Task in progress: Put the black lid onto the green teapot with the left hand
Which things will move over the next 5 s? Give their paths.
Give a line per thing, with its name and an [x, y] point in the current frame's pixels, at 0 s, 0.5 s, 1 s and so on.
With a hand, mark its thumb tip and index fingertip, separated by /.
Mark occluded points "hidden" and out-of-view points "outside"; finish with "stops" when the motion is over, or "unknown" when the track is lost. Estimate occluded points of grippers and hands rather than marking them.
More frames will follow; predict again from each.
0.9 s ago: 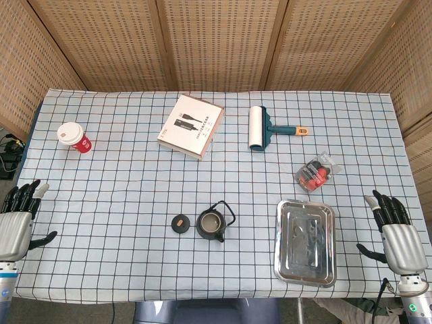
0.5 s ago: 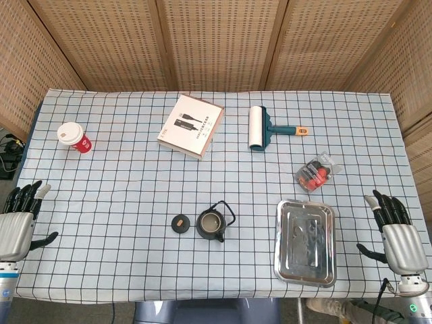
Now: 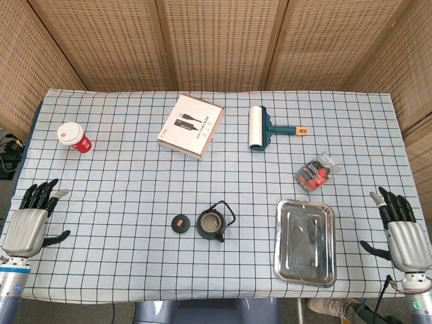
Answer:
black round lid: [180, 223] [180, 223] [180, 223] [180, 223] [180, 223] [180, 223] [178, 222] [180, 220] [195, 219] [210, 222] [213, 223]
left robot hand: [70, 232]/[68, 191] [118, 228]/[127, 196] [156, 231]/[169, 204] [173, 237]/[186, 213] [178, 236]/[190, 216] [178, 233]/[188, 216] [176, 231]/[186, 215] [177, 230]/[188, 212] [192, 229]/[204, 212] [206, 231]/[218, 215] [209, 231]/[221, 215]
right robot hand: [360, 242]/[371, 192] [368, 236]/[383, 187] [375, 232]/[394, 184] [378, 231]/[398, 182] [380, 230]/[401, 181] [381, 229]/[402, 180] [381, 229]/[404, 180] [381, 230]/[404, 181] [383, 230]/[407, 180] [386, 229]/[411, 180] [387, 228]/[412, 180]

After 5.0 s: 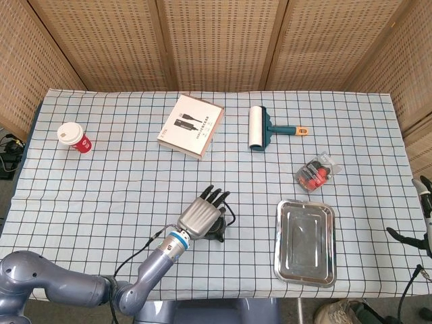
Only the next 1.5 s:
left robot hand: [209, 231]/[221, 215] [209, 232]/[224, 213] [204, 232]/[225, 206] [200, 232]/[225, 202]

